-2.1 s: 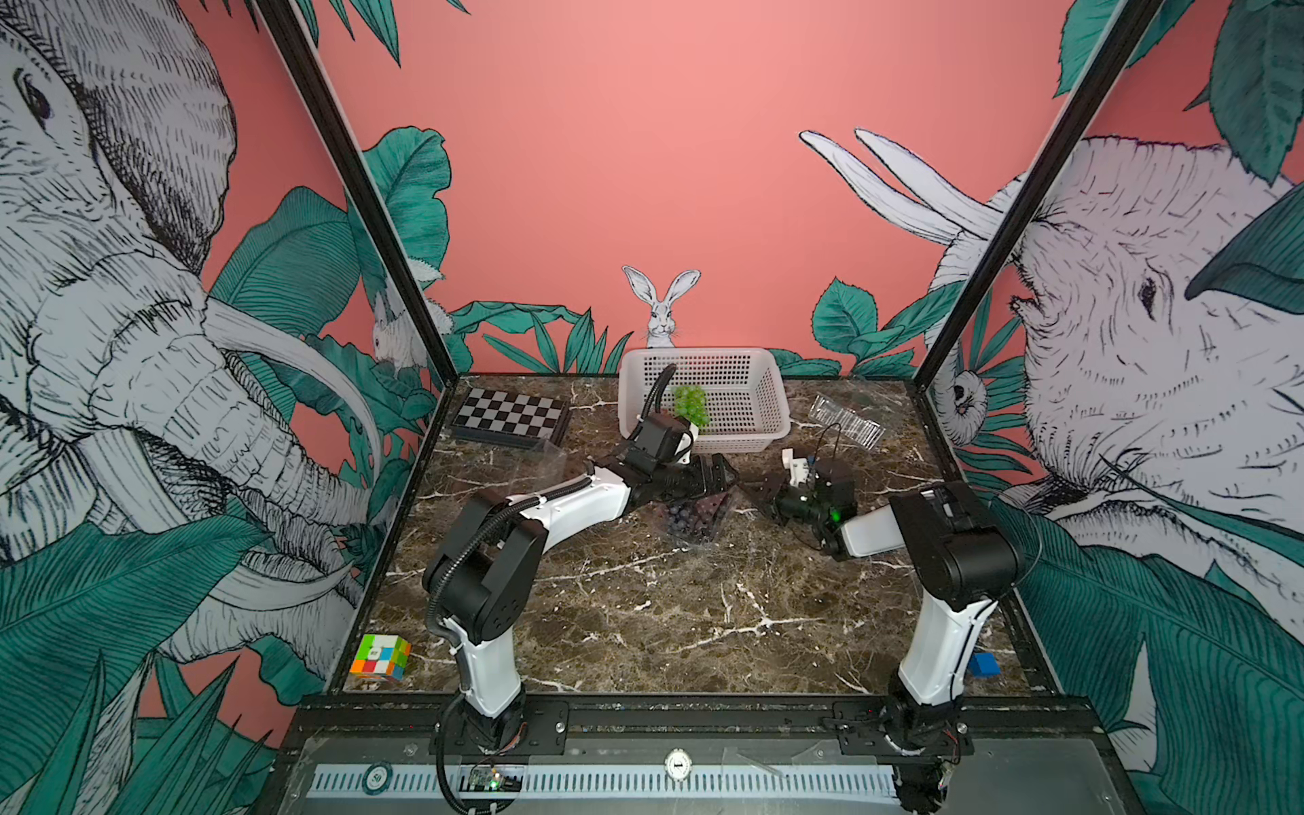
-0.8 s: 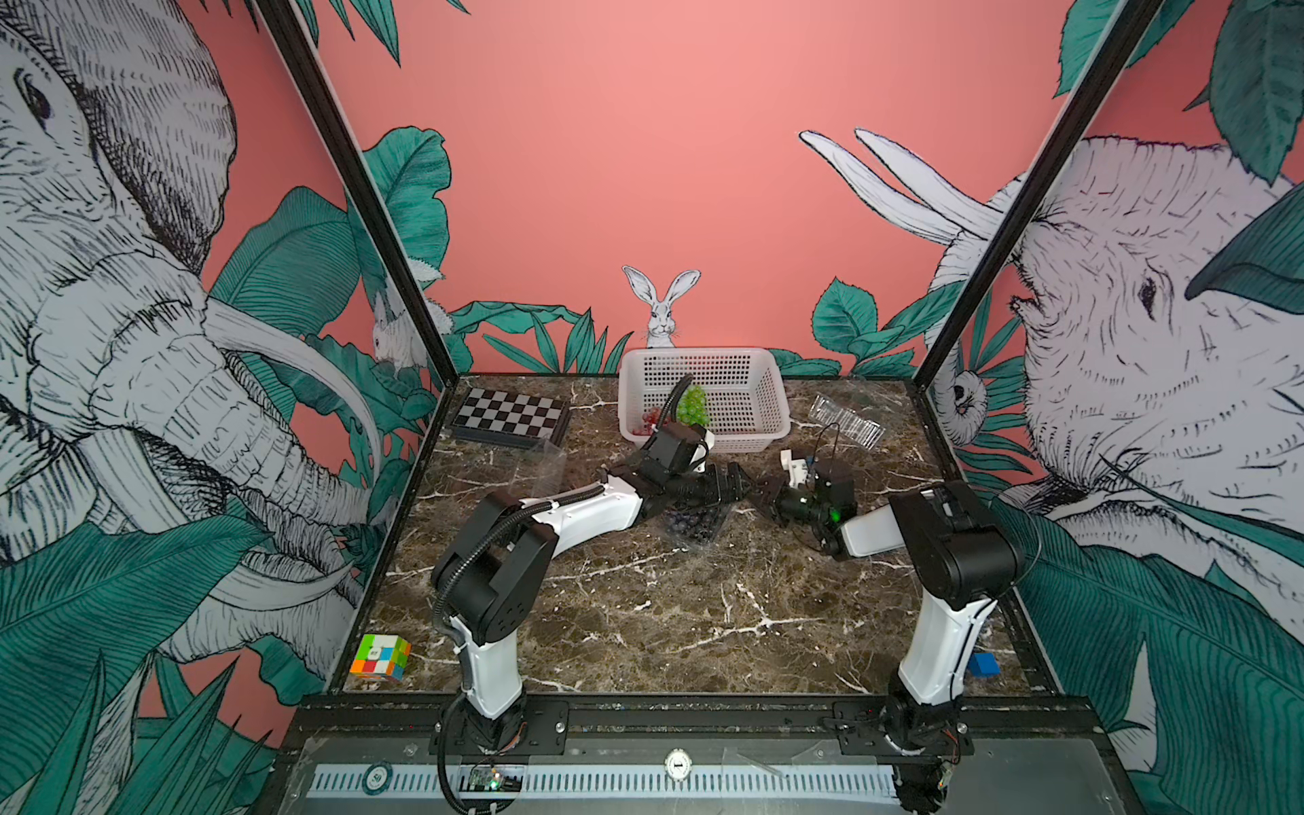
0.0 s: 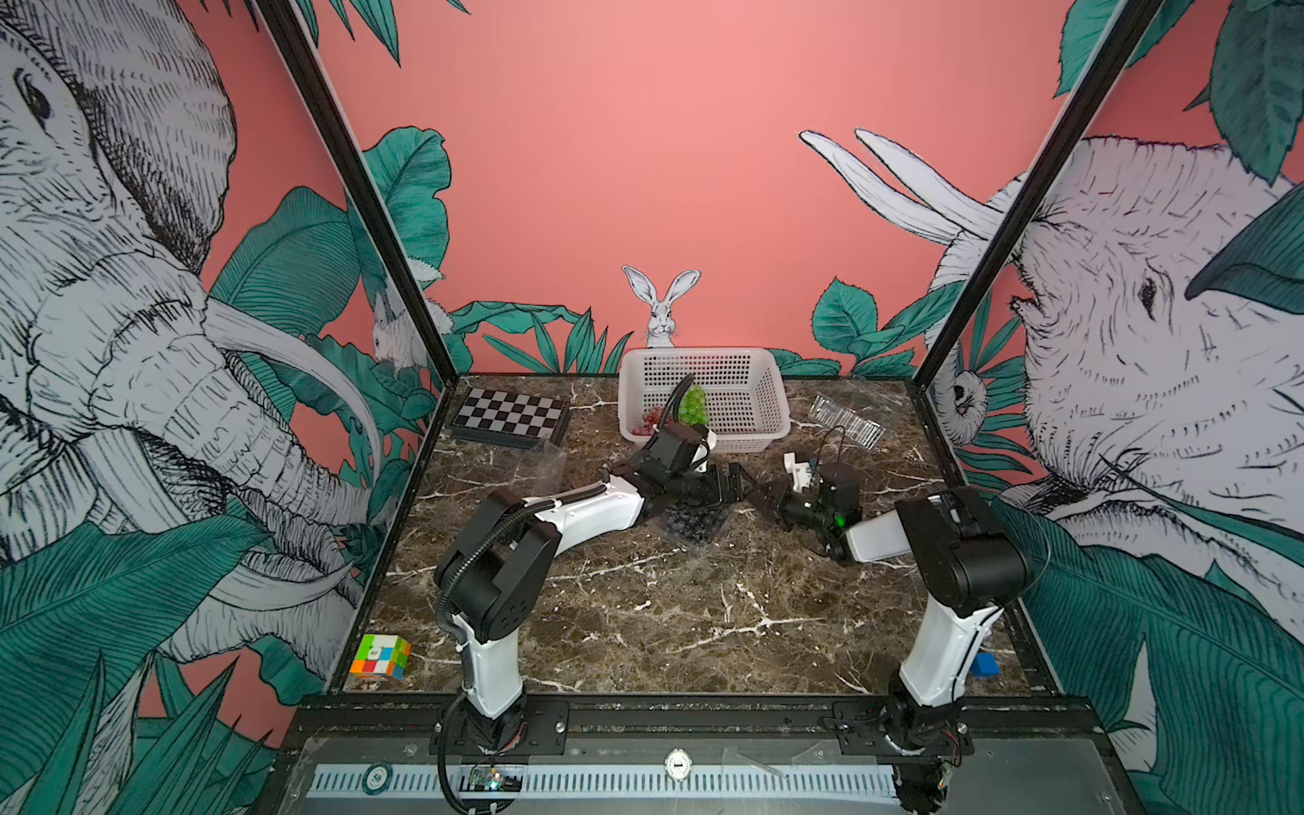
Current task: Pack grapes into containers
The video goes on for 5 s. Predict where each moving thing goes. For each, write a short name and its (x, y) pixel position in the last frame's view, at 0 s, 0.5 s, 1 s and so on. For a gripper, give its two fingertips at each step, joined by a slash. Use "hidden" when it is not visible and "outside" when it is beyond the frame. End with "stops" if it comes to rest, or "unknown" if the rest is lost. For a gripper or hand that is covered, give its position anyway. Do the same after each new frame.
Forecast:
robot's left gripper: (720, 497)/(757, 488) (720, 497)/(757, 488) (709, 497)/(748, 489) (718, 500)/(755, 491) (720, 500)/(757, 490) (720, 500)/(757, 490) (720, 501)/(757, 492) (686, 499)/(726, 491) (654, 528)/(693, 511) (669, 519)/(705, 500) (684, 488)/(720, 472)
robot's right gripper: (741, 494)/(742, 496) (746, 491)/(750, 498) (744, 488)/(749, 498) (744, 487)/(747, 493) (742, 485)/(744, 490) (739, 487)/(740, 489) (740, 488)/(740, 490) (742, 483)/(748, 492) (736, 477)/(747, 486) (733, 487)/(743, 495) (754, 512)/(767, 523)

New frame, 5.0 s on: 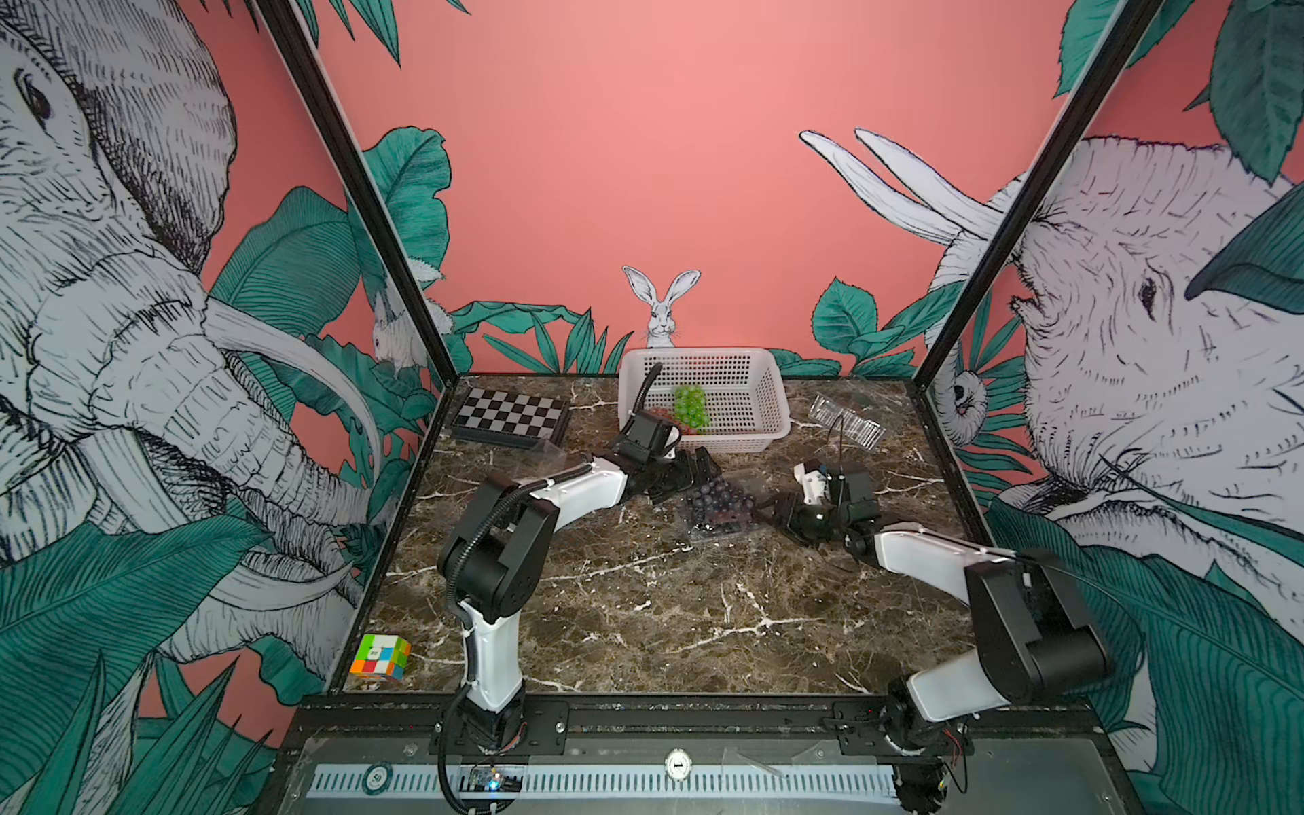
robot's left gripper: (684, 488)/(720, 472) (659, 522)/(694, 509) (663, 532)/(681, 519) (666, 534)/(675, 527) (675, 542)/(682, 536) (684, 537)/(691, 532) (691, 506)/(700, 500) (680, 531)/(691, 523) (693, 537)/(701, 531) stops

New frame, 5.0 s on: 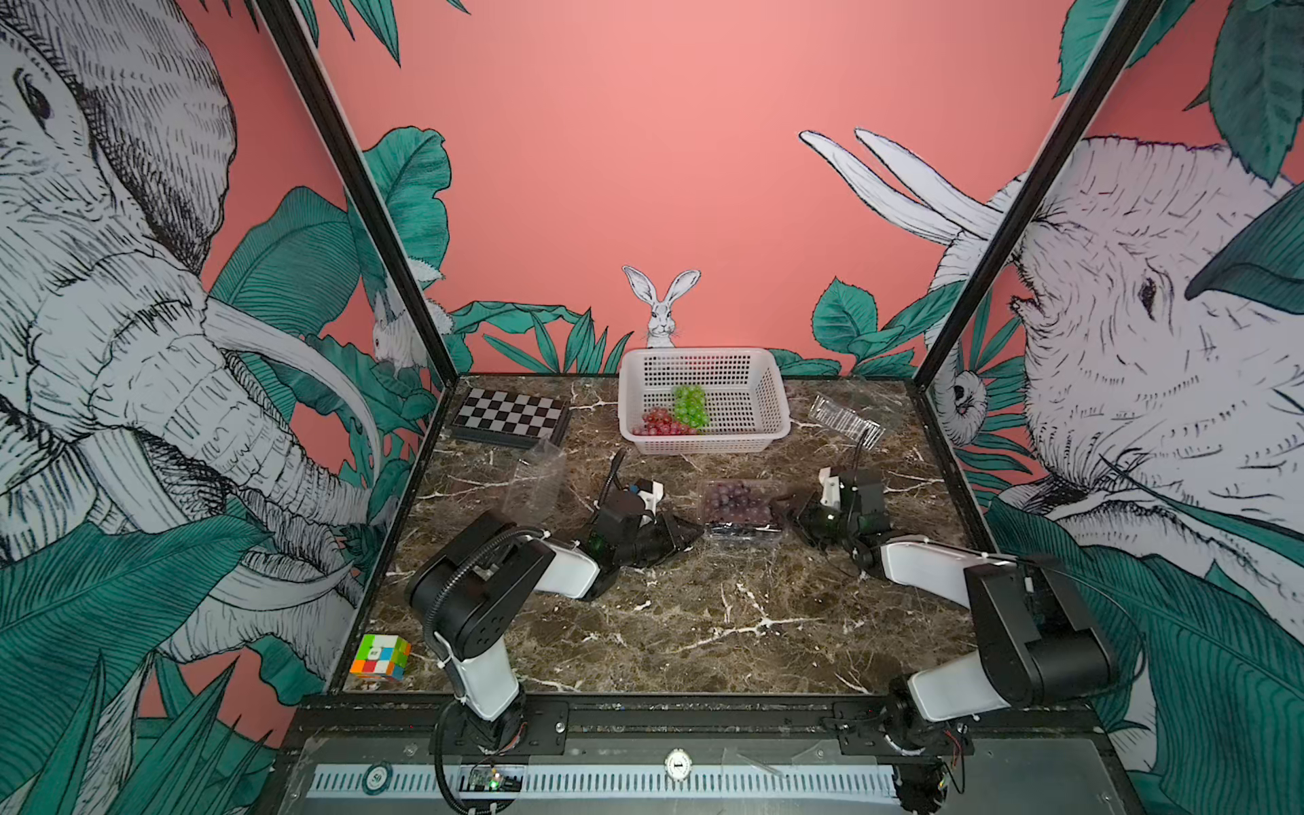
clear container of dark grapes: (740, 509) (743, 509) (744, 509) (744, 509) (744, 507) (745, 505) (744, 505) (742, 505) (724, 494) (713, 486) (706, 483)
robot's left gripper: (698, 535)/(703, 531) (701, 534)/(705, 530) (706, 536)/(709, 534) (705, 535)/(708, 533) (704, 532)/(708, 529) (705, 528)/(707, 526) (675, 524)/(696, 514) (685, 508)/(720, 498) (680, 505)/(714, 491) (667, 488)/(700, 472) (666, 474)/(699, 458)
robot's right gripper: (770, 504)/(780, 517) (770, 503)/(780, 516) (770, 502)/(780, 516) (770, 503)/(780, 517) (770, 502)/(780, 516) (771, 502)/(781, 516) (772, 504)/(787, 520) (766, 509)/(789, 528) (736, 492)/(756, 506) (723, 471)/(742, 485) (720, 472)/(739, 487)

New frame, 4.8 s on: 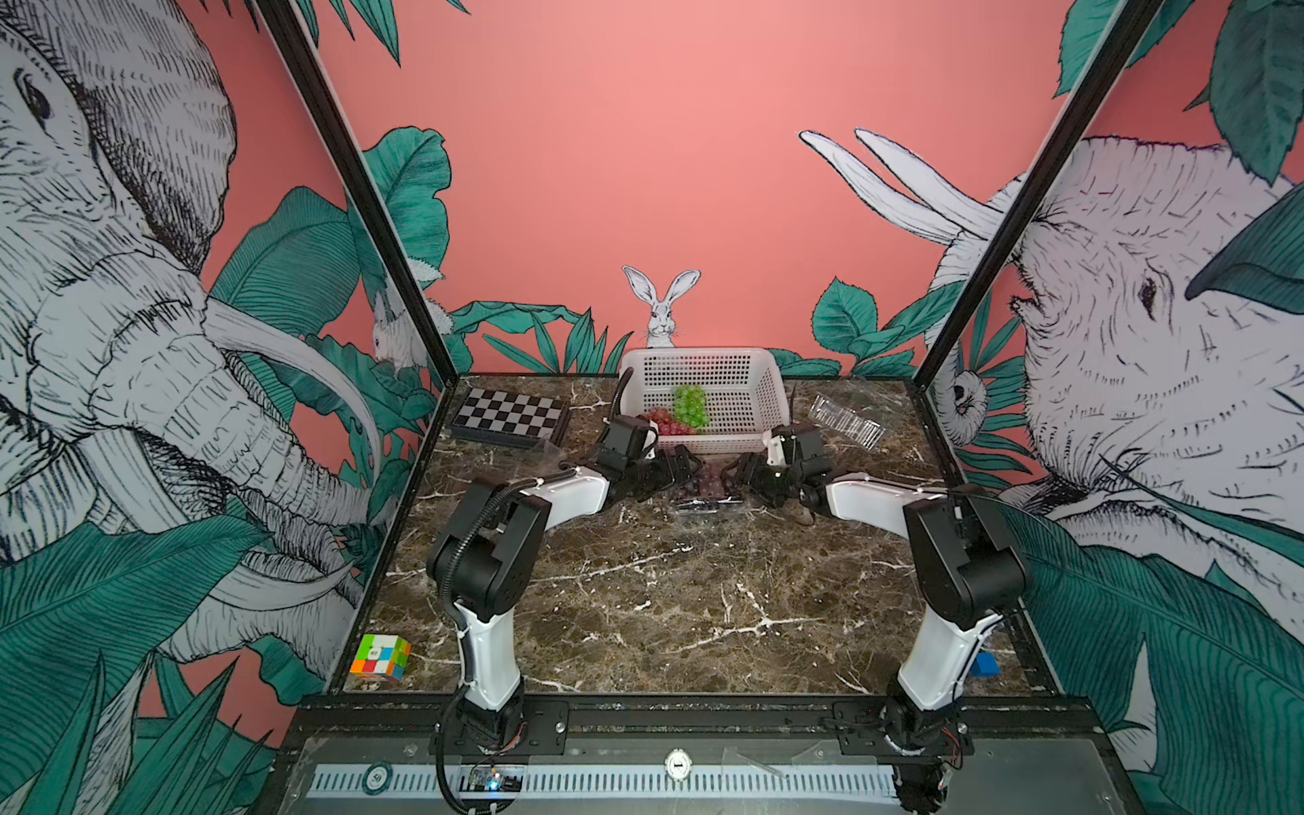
empty clear clamshell container: (846, 424) (846, 424) (846, 424) (844, 418) (842, 428) (840, 457) (848, 474) (858, 479) (852, 491) (853, 493) (850, 481)
robot's left gripper: (668, 481)/(701, 465) (657, 478)/(691, 462) (645, 466)/(683, 453) (714, 451)/(753, 447) (720, 454)/(758, 448) (726, 465)/(763, 458) (734, 470)/(770, 463) stops
robot's right gripper: (721, 474)/(739, 488) (720, 470)/(741, 487) (759, 443)/(796, 459) (828, 390)/(869, 411) (826, 401)/(858, 418) (824, 460)/(857, 477) (843, 483)/(881, 500) (890, 479)/(920, 508) (872, 506)/(884, 522) (880, 520)/(881, 521) (882, 495)/(882, 496)

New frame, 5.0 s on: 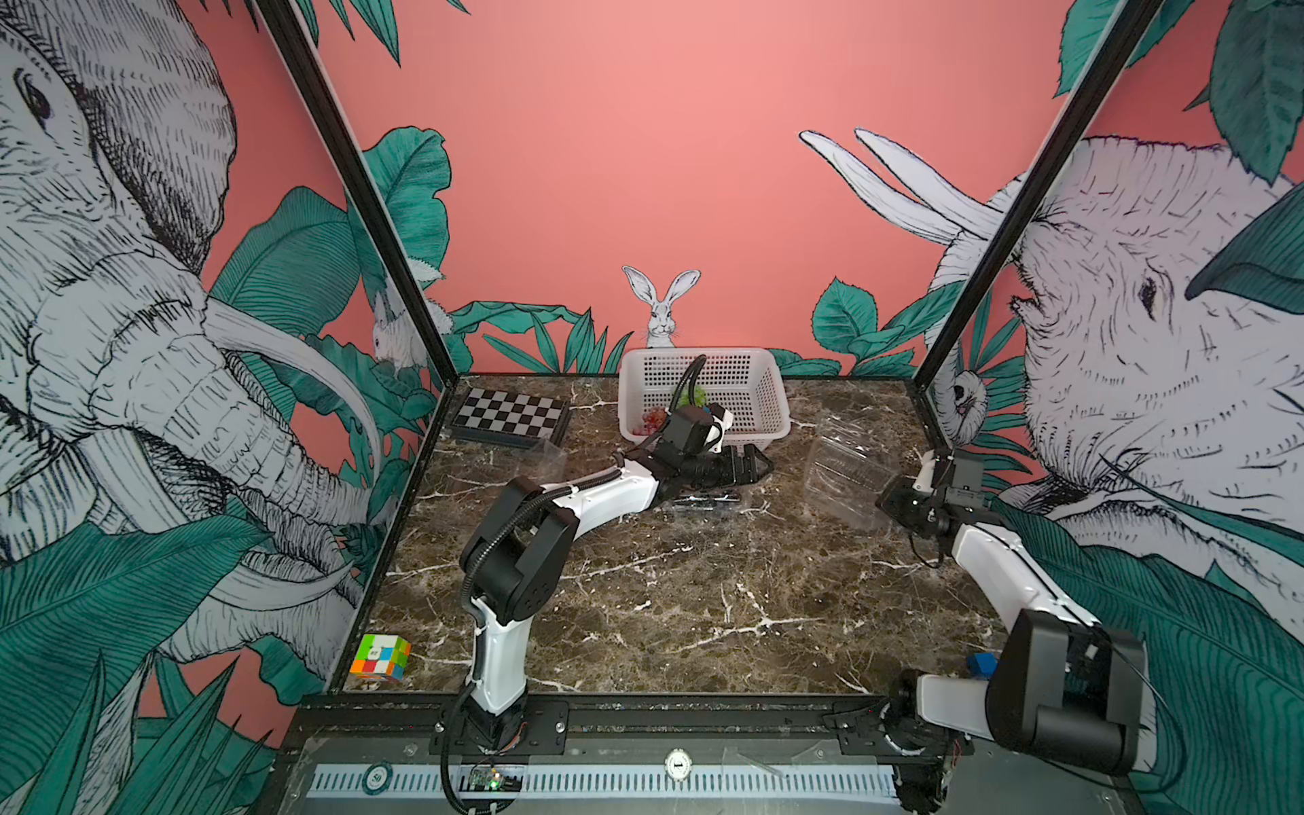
empty clear clamshell container: (850, 481) (819, 467) (811, 475) (804, 481) stops
robot's left gripper: (736, 473)/(772, 466) (712, 452)/(747, 442) (707, 455)/(742, 444) (706, 456)/(741, 445) (704, 457)/(739, 446) (677, 418)/(718, 411) (643, 389)/(688, 395) (657, 399)/(696, 397) (674, 404)/(704, 396) (682, 401)/(697, 397) (685, 402)/(697, 399)
robot's right gripper: (882, 495)/(882, 495) (844, 476)/(844, 476) (833, 476)/(836, 477) (828, 479)/(840, 483) (823, 474)/(844, 481) (816, 443)/(853, 457) (781, 411)/(821, 421) (738, 396)/(777, 403) (727, 402)/(765, 409) stops

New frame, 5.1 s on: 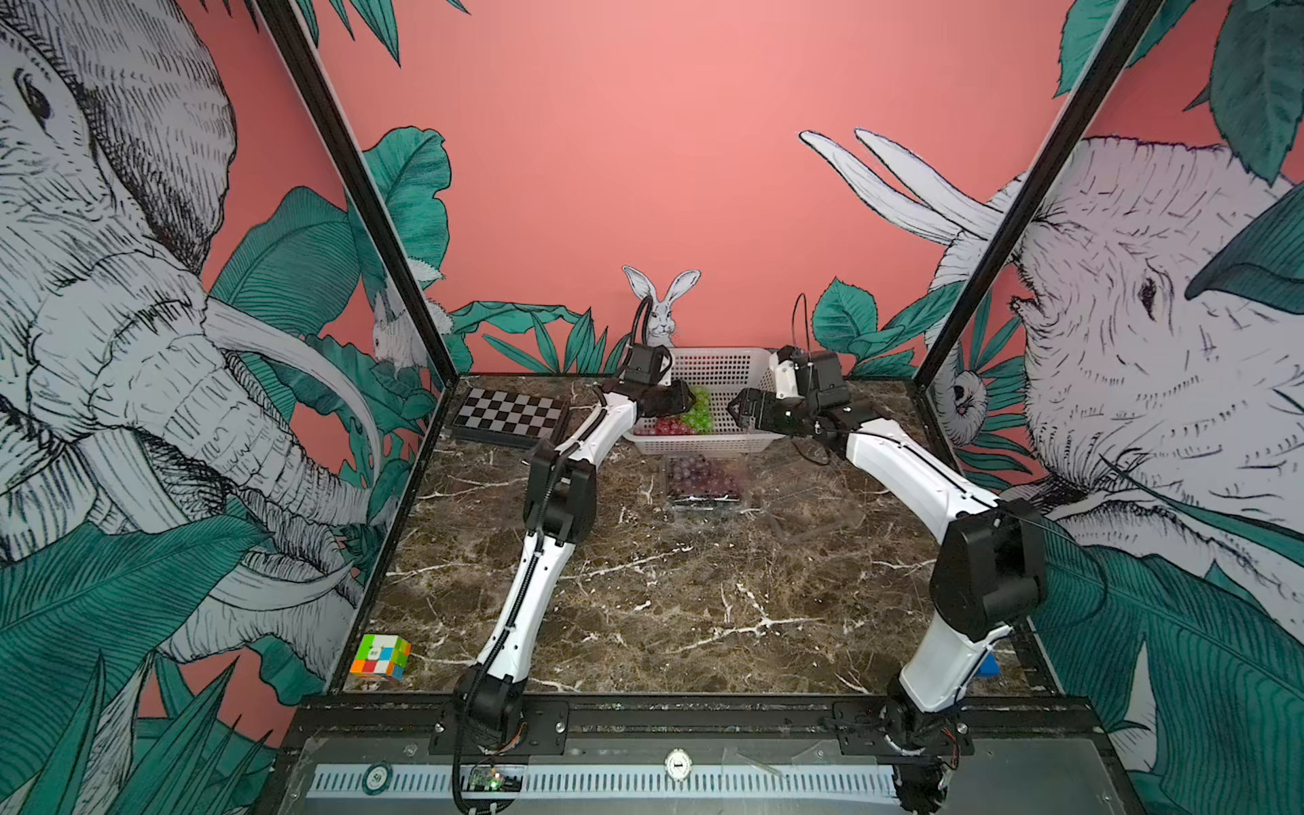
green grape bunch: (697, 410) (700, 417) (703, 418) (703, 416) (707, 405) (727, 405) (748, 405) (768, 411) (789, 441) (810, 470) (827, 493)
robot's left gripper: (684, 404)/(698, 401) (688, 411)/(710, 408) (691, 412)/(713, 412) (694, 416)/(703, 417) (704, 395)/(709, 394) (706, 364)/(712, 363) (727, 351)/(734, 351) (768, 401)/(776, 403) (794, 452)/(802, 455) (811, 477)/(818, 479) (833, 478)/(841, 481)
robot's right gripper: (729, 407)/(766, 415) (729, 407)/(766, 416) (730, 406)/(767, 416) (731, 408)/(768, 417) (740, 406)/(777, 417) (762, 399)/(798, 414) (787, 426)/(825, 443) (822, 467)/(866, 488) (842, 498)/(887, 521) (853, 507)/(896, 535) (860, 511)/(900, 540)

